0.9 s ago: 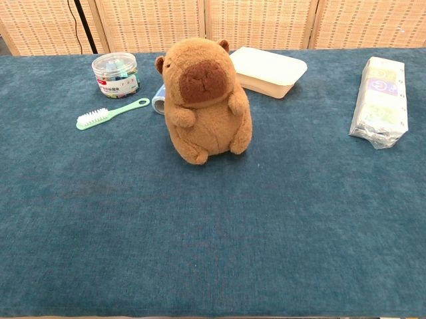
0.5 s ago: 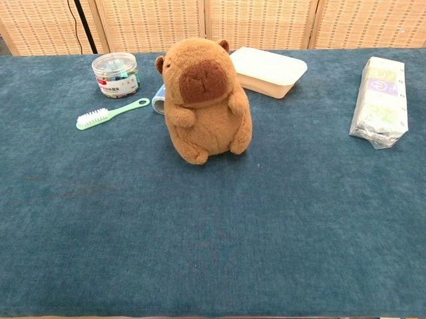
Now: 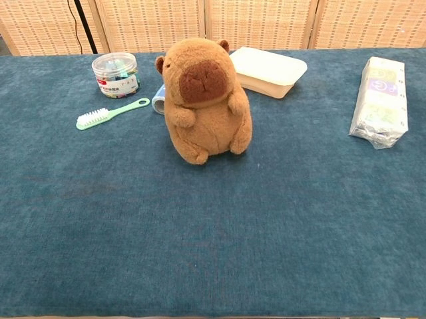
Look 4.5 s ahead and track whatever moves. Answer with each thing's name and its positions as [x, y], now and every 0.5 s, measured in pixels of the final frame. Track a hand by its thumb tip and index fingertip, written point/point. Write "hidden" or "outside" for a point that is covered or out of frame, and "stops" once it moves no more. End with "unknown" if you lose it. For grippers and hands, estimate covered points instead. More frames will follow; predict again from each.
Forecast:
five-fingered robot hand: outside outside outside [163, 21]/[187, 10] [136, 25]/[168, 14] [120, 47]/[156, 29] [129, 59]/[163, 35] [144, 68]/[174, 41] [136, 54]/[169, 28] outside

